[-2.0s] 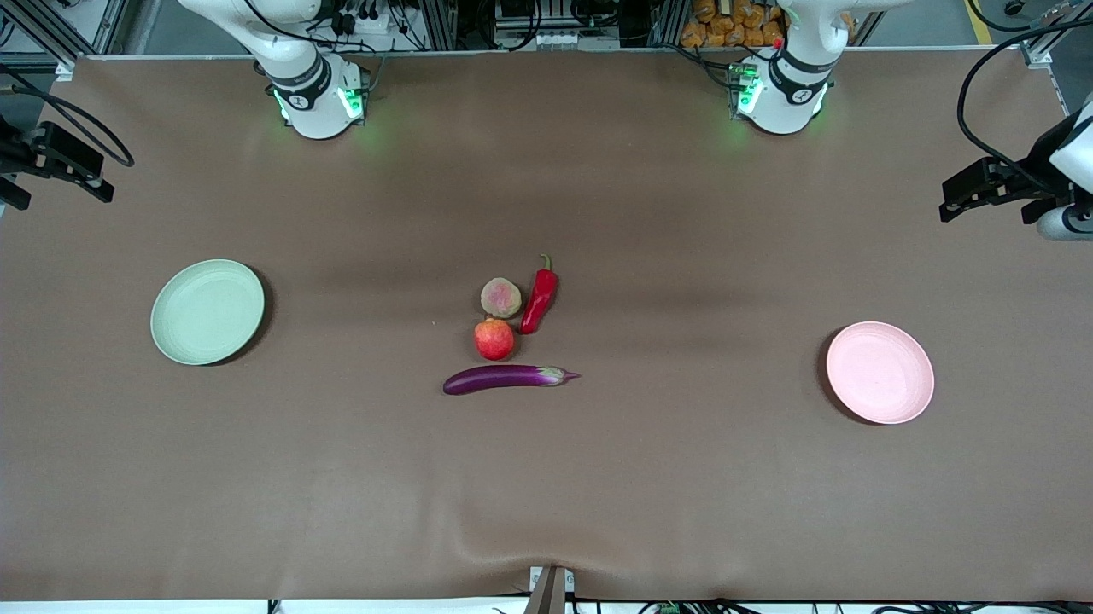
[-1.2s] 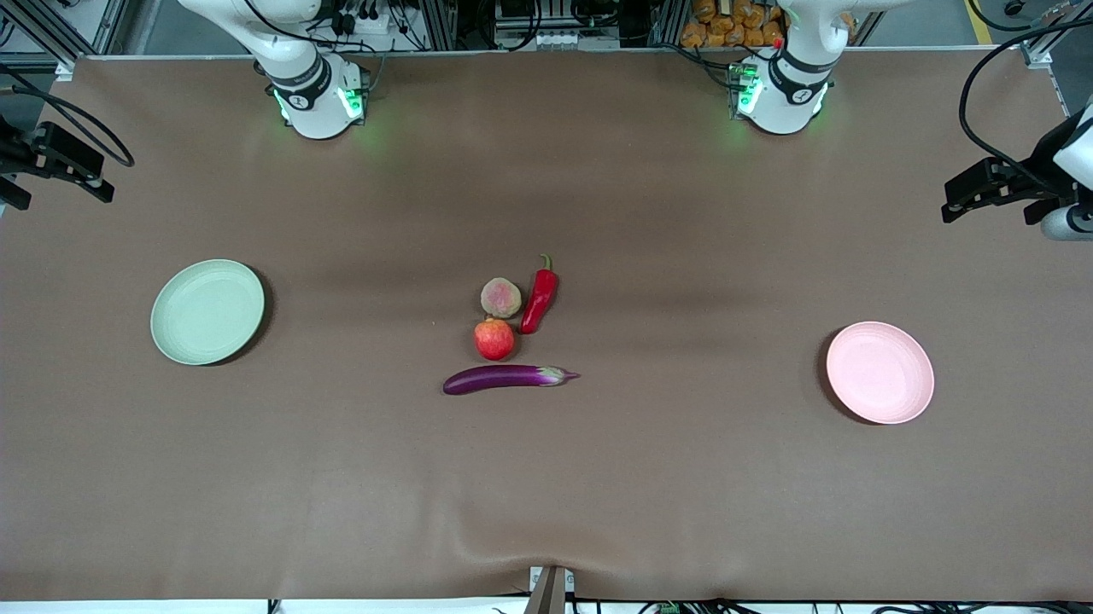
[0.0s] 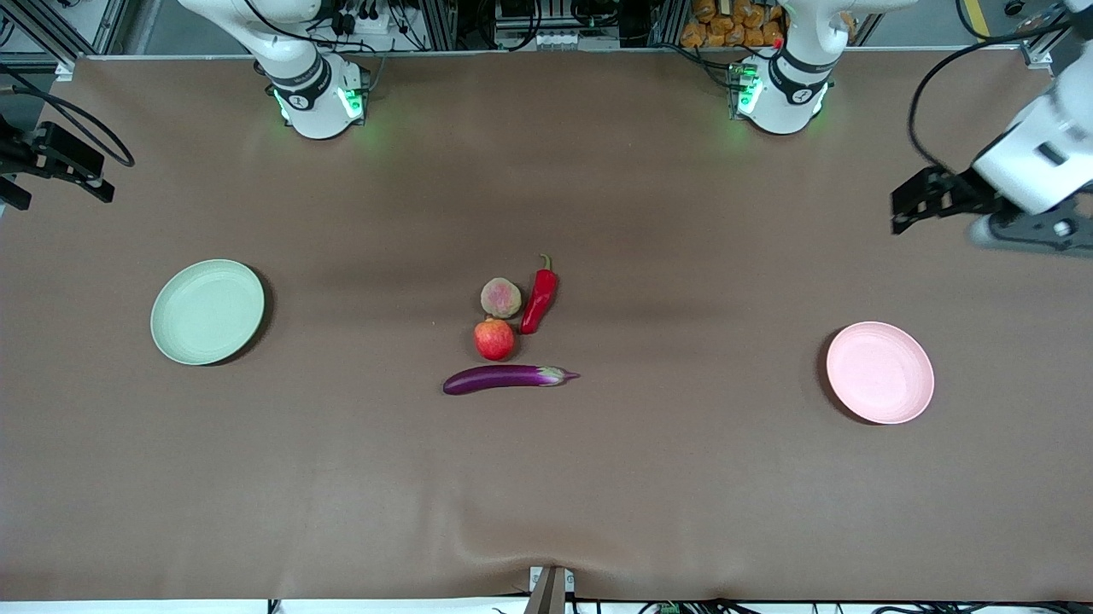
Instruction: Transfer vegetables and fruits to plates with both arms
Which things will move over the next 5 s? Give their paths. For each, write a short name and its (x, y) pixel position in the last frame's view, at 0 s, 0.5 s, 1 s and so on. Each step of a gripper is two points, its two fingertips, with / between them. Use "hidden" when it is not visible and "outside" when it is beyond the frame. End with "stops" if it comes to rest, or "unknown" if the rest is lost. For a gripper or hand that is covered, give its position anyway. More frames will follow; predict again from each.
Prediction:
red chili pepper: (540, 298) (540, 298) (540, 298) (540, 298) (540, 298) (540, 298) (540, 298) (540, 298) (540, 298) (546, 300) (579, 296)
robot's left gripper: (896, 230)/(972, 237) (841, 271)/(913, 282) (748, 324)/(814, 322) (685, 344)/(746, 337) (559, 321)/(611, 321) (527, 293)/(574, 295) (531, 281)/(576, 284) (533, 281)/(576, 285) (533, 289)/(568, 291) (539, 291)/(556, 292) (552, 284)/(572, 284)

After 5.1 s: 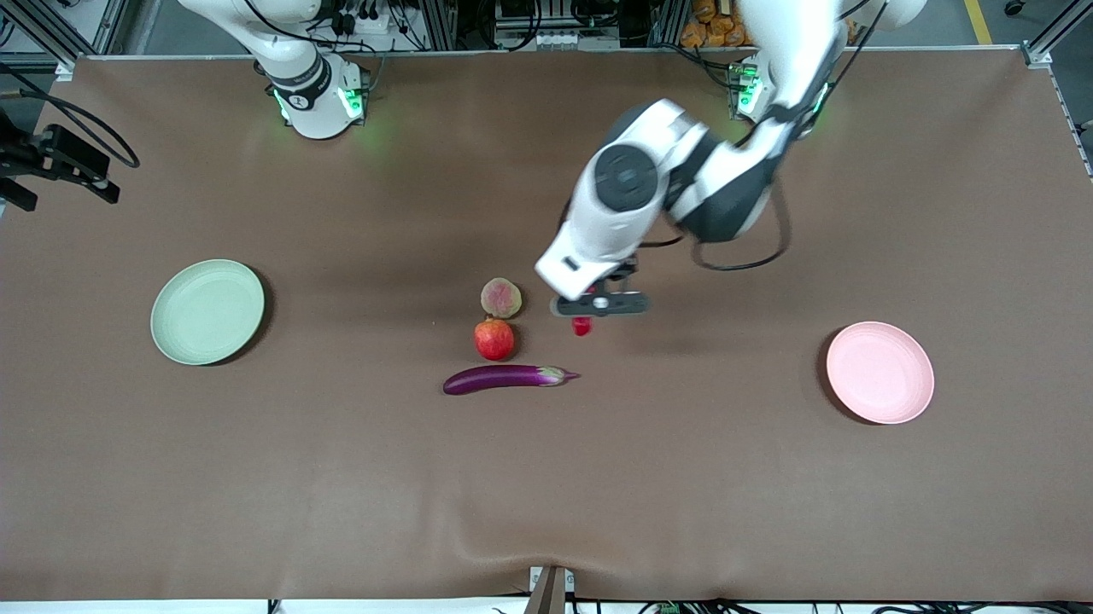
red chili pepper: (587, 295) (767, 306) (919, 320) (941, 345) (912, 369) (894, 378) (890, 368) (893, 368) (896, 368) hidden (897, 368)
red pomegranate: (494, 339) (494, 339) (494, 339) (494, 339) (494, 339) (493, 340) (484, 341) (440, 343) (397, 344) (292, 343) (206, 326)
robot's left gripper: (568, 282)/(589, 282) (727, 278)/(750, 271) (908, 316)/(930, 303) (924, 332)/(949, 329) (903, 364)/(925, 362) (887, 373)/(907, 372) (879, 361)/(903, 359) (888, 365)/(940, 361) (908, 364)/(966, 354) (826, 373)/(876, 348) (707, 370)/(749, 336)
robot's right gripper: (39, 204)/(115, 197) (118, 235)/(182, 223) (285, 274)/(343, 261) (410, 328)/(463, 317) (457, 325)/(504, 318) (474, 333)/(518, 325) (460, 341)/(504, 333) (463, 350)/(499, 343) (403, 345)/(442, 341) (267, 339)/(310, 337) (184, 323)/(222, 317)

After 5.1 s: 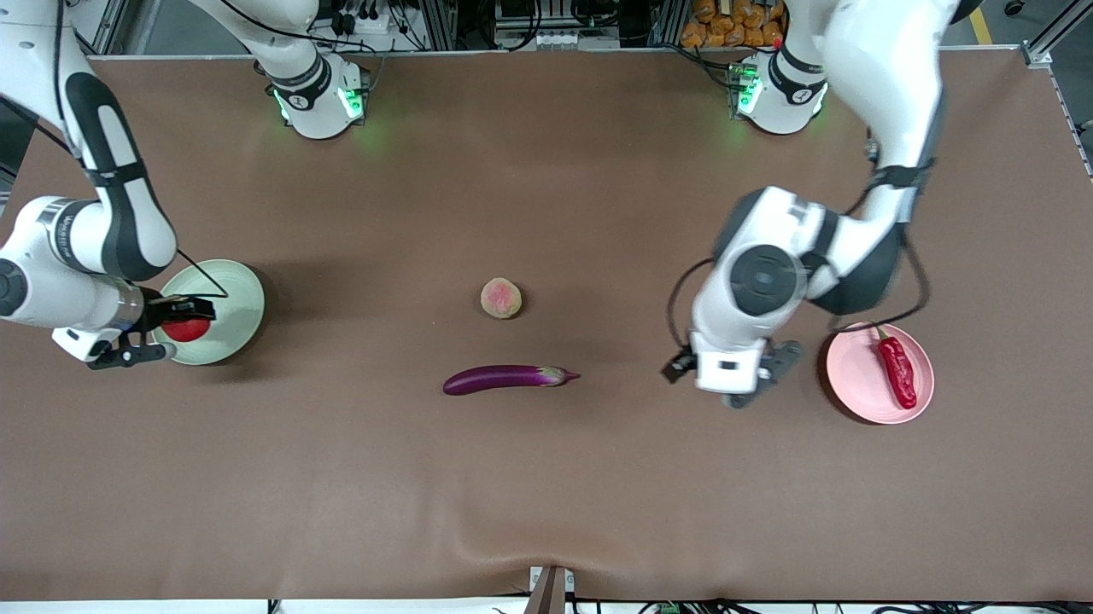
red pomegranate: (186, 321) (191, 323) (197, 325) (216, 323) hidden hidden hidden hidden (220, 329) stops
purple eggplant: (507, 379) (507, 379) (507, 379) (507, 379) (507, 379) (507, 379) (507, 379) (547, 399) (660, 428) (771, 425) (815, 391)
robot's left gripper: (676, 371)/(715, 337) (583, 376)/(613, 340) (556, 389)/(576, 350) (527, 389)/(543, 352) (527, 391)/(542, 356) (528, 397)/(542, 363) (528, 390)/(535, 373) (552, 414)/(557, 399) (710, 459)/(714, 439) (804, 452)/(812, 434) (837, 422)/(854, 410)
robot's right gripper: (172, 321)/(209, 315) (172, 325)/(206, 316) (171, 321)/(211, 311) (198, 314)/(240, 314) (278, 312)/(324, 326) (330, 303)/(373, 324) (323, 304)/(367, 326) (328, 302)/(373, 324) (418, 296)/(459, 319) (465, 291)/(502, 314) (485, 278)/(521, 302)

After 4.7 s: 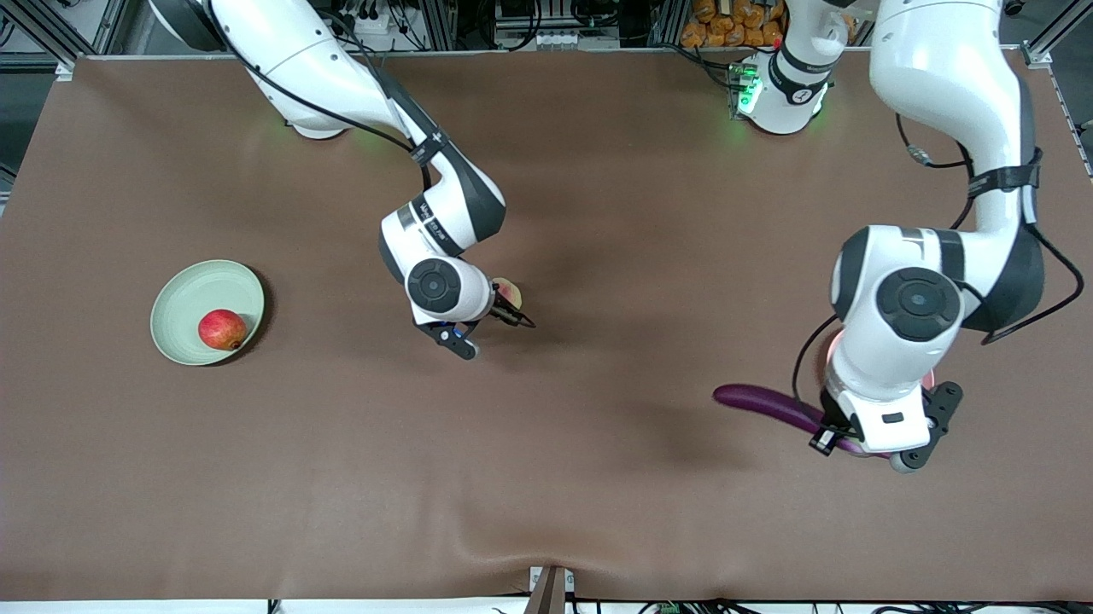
purple eggplant: (798, 418) (825, 376) (850, 376) (874, 379) hidden hidden hidden hidden hidden (881, 375) (881, 375)
pink-green peach: (500, 298) (500, 298) (406, 304) (306, 310) (208, 303) (176, 298) (185, 294) (194, 290) stops
robot's left gripper: (824, 444)/(835, 427) (842, 413)/(861, 404) (857, 399)/(879, 398) (877, 402)/(898, 405) (870, 400)/(890, 403) (861, 398)/(883, 402) (845, 398)/(898, 407) (849, 409)/(904, 417) (843, 390)/(904, 393) (821, 349)/(883, 349) (804, 327)/(862, 321)
robot's right gripper: (472, 287)/(509, 311) (491, 276)/(524, 297) (471, 288)/(499, 306) (312, 291)/(348, 306) (178, 284)/(216, 293) (153, 283)/(186, 289) (163, 285)/(193, 287) (163, 282)/(199, 283) (136, 316)/(179, 311) (95, 319)/(151, 305) (40, 259)/(113, 245)

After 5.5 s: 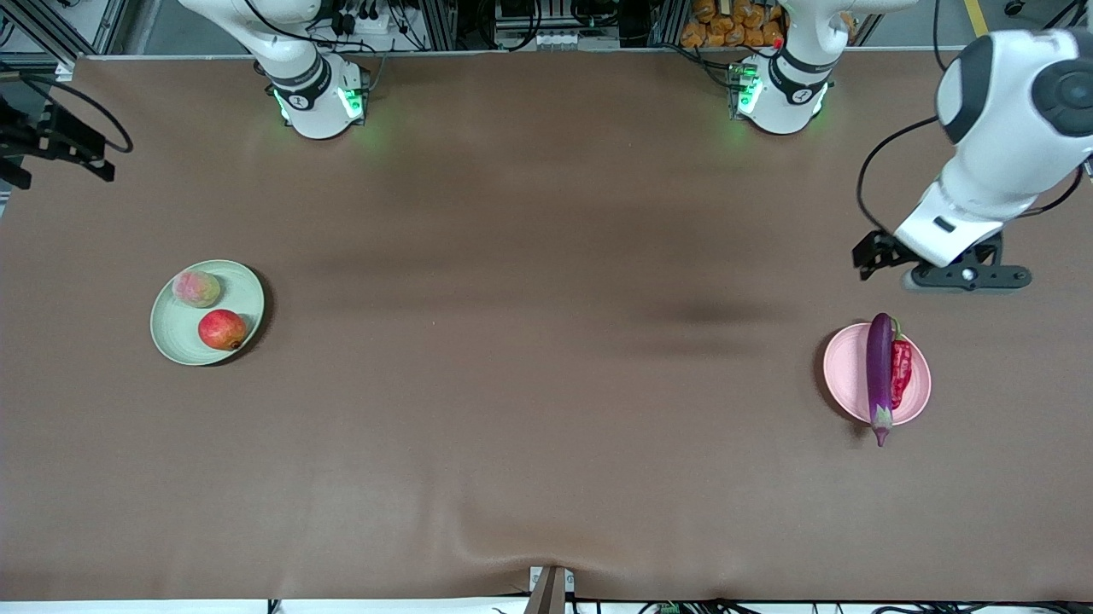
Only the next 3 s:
robot's left gripper: (863, 278)/(926, 278) (888, 232)/(959, 235) (902, 189)/(979, 197) (917, 181)/(995, 186) stops
robot's right gripper: (32, 184)/(110, 176) (46, 182)/(125, 171) (54, 180)/(135, 167) (23, 182)/(104, 168) (34, 183)/(113, 168) stops

